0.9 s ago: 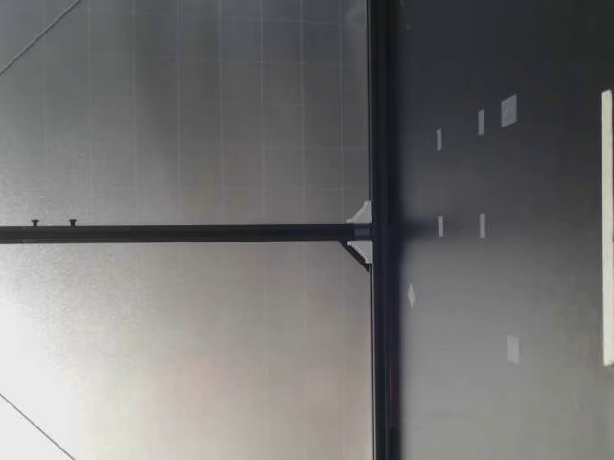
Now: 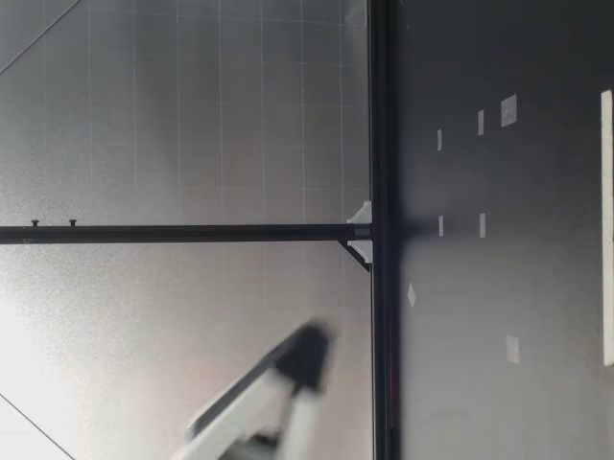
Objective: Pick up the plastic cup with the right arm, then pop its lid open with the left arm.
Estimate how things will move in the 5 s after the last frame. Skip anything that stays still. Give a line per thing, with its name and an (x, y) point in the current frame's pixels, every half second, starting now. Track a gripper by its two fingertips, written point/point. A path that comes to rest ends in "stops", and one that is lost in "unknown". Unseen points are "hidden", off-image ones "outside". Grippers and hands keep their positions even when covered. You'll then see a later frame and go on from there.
clear plastic cup: hidden hidden hidden hidden hidden hidden hidden hidden (272, 10) (259, 131) (299, 165)
clear plastic lid: hidden hidden hidden hidden hidden hidden hidden hidden (248, 13) (231, 135) (272, 169)
left gripper: (324, 327)/(315, 323) (526, 101)/(516, 96) (607, 67)/(597, 63) (611, 60)/(606, 57) (612, 55)/(612, 53) (612, 46)/(612, 45) (612, 46)/(612, 45) (612, 55)/(612, 55) (405, 208)/(428, 211) (216, 218)/(332, 204) (182, 226)/(319, 210)
right gripper: outside outside outside outside outside outside outside outside outside (284, 173)/(278, 167) (331, 173)/(319, 171)

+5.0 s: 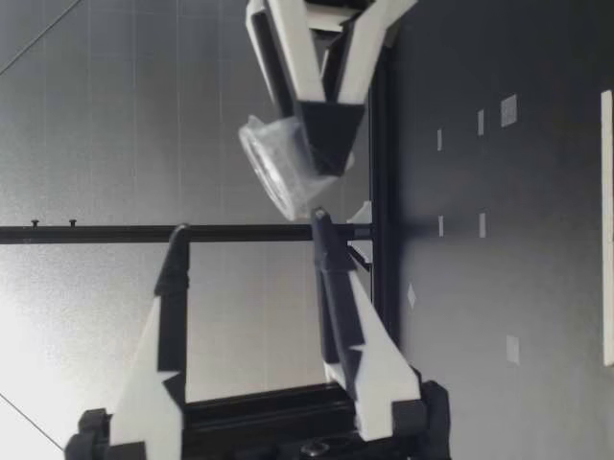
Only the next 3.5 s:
clear plastic cup: (299, 165) (455, 144) (334, 127) (275, 123) (261, 127) (267, 127) (273, 128) (277, 128)
clear plastic lid: (272, 169) (353, 80) (272, 27) (230, 7) (217, 8) (221, 8) (225, 9) (228, 10)
left gripper: (182, 226)/(319, 210) (152, 230)/(289, 210) (225, 272)/(299, 256) (256, 305)/(288, 299) (259, 325)/(267, 331) stops
right gripper: (331, 173)/(319, 171) (503, 161)/(470, 159) (374, 150)/(366, 155) (308, 149)/(313, 157) (291, 152)/(299, 162) (297, 153)/(304, 162) (303, 153)/(309, 163) (308, 153)/(314, 163)

